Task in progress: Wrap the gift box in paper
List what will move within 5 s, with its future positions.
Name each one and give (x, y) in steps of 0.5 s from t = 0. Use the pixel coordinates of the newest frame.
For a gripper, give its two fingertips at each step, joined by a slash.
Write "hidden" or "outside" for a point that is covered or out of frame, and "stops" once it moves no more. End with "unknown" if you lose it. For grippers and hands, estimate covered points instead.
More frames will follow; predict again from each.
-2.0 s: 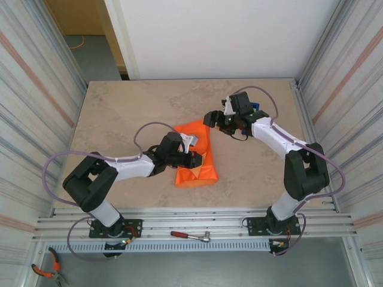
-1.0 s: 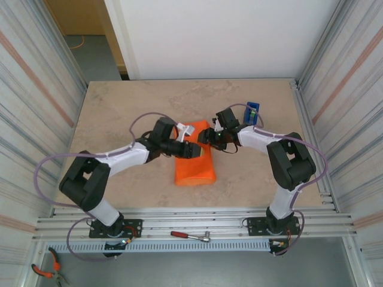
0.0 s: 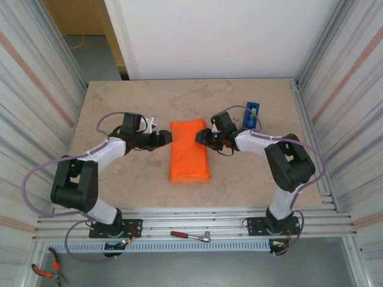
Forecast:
robot's left gripper: (165, 143)/(174, 140) (164, 148)/(177, 144) (165, 147)/(179, 142) (170, 148)/(184, 144) (172, 150)/(186, 147) stops
robot's right gripper: (197, 140)/(204, 143) (196, 141)/(203, 143) (202, 141)/(208, 144) (199, 142)/(205, 144) (197, 141)/(203, 144) (197, 140)/(207, 145) (238, 115)/(246, 124) (257, 119)/(259, 124) (255, 120)/(256, 124) (253, 120)/(254, 123) (252, 120)/(253, 122)

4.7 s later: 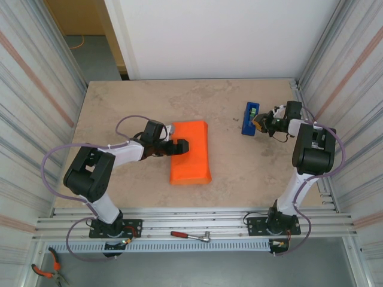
piece of clear tape: (251, 123) (251, 123) (251, 121) (252, 123) (251, 128) (249, 131) (246, 133) (232, 131) (217, 128) (207, 131) (205, 139)
robot's right gripper: (252, 120)/(253, 123) (252, 121)/(252, 121) (253, 119)/(253, 119) (254, 117)/(254, 118) (252, 125)/(252, 125) (250, 131)/(250, 131) (250, 131)/(250, 131) (246, 134)/(246, 135) (227, 126)/(227, 126) (204, 132)/(204, 132) (203, 138)/(203, 138)

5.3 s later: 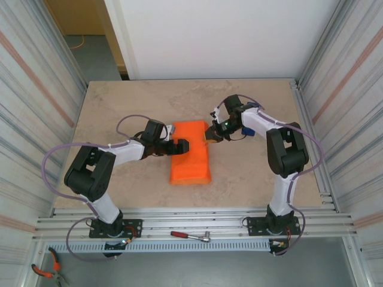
robot's right gripper: (204, 140)/(204, 140) (204, 142)/(204, 142) (203, 141)/(205, 142) (202, 141)/(206, 142) (202, 140)/(207, 141) (206, 136)/(209, 137) (204, 146)/(204, 146) (208, 146)/(209, 147) (208, 144)/(208, 144) (208, 146)/(209, 146) (208, 147)/(208, 147)

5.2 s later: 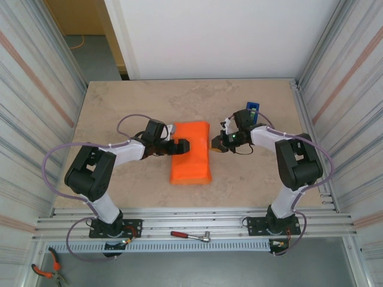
robot's left gripper: (173, 150)/(189, 148) (173, 150)/(189, 148) (169, 142)/(184, 139) (157, 126)/(172, 123) (157, 130)/(172, 125) (167, 139)/(180, 133) (176, 128)/(189, 122) (169, 125)/(183, 118) (161, 151)/(176, 146) (170, 160)/(185, 157) (174, 161)/(188, 158)
robot's right gripper: (209, 147)/(210, 147) (198, 135)/(199, 135) (199, 137)/(201, 138) (202, 131)/(215, 137) (201, 124)/(216, 133) (197, 128)/(210, 137) (192, 119)/(201, 127) (204, 120)/(215, 130) (219, 156)/(227, 159) (216, 171)/(218, 172) (209, 171)/(209, 171)

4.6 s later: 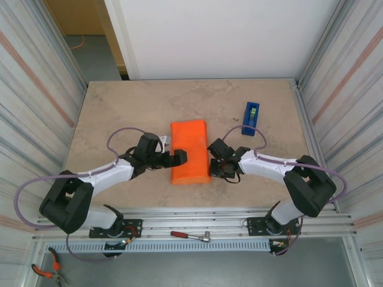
robot's left gripper: (172, 161)/(187, 158) (174, 160)/(188, 157) (164, 156)/(180, 152) (167, 157)/(181, 154) (175, 153)/(186, 150) (167, 144)/(181, 140) (158, 132)/(175, 130) (155, 124)/(173, 124) (164, 127)/(180, 125) (170, 138)/(186, 136) (175, 142)/(190, 139)
robot's right gripper: (215, 172)/(216, 172) (210, 171)/(211, 171) (214, 161)/(232, 168) (202, 153)/(218, 159) (201, 153)/(210, 157) (214, 139)/(223, 146) (218, 136)/(219, 136) (212, 142)/(213, 142) (214, 132)/(225, 138) (202, 137)/(213, 143) (202, 136)/(211, 141)

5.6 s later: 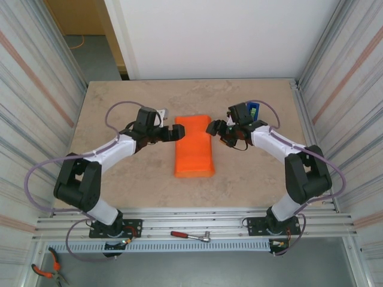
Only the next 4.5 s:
robot's left gripper: (168, 133)/(184, 132) (168, 156)/(184, 158) (167, 161)/(185, 164) (166, 161)/(184, 165) (164, 161)/(183, 166) (164, 160)/(183, 165) (165, 160)/(184, 165) (166, 154)/(184, 158) (169, 159)/(182, 161) (174, 162)/(182, 164)
robot's right gripper: (208, 132)/(219, 139) (201, 153)/(218, 158) (203, 160)/(221, 165) (203, 163)/(220, 167) (204, 163)/(219, 167) (205, 163)/(216, 166) (206, 164)/(209, 165) (208, 165)/(208, 165) (208, 165)/(208, 165) (204, 163)/(213, 165)

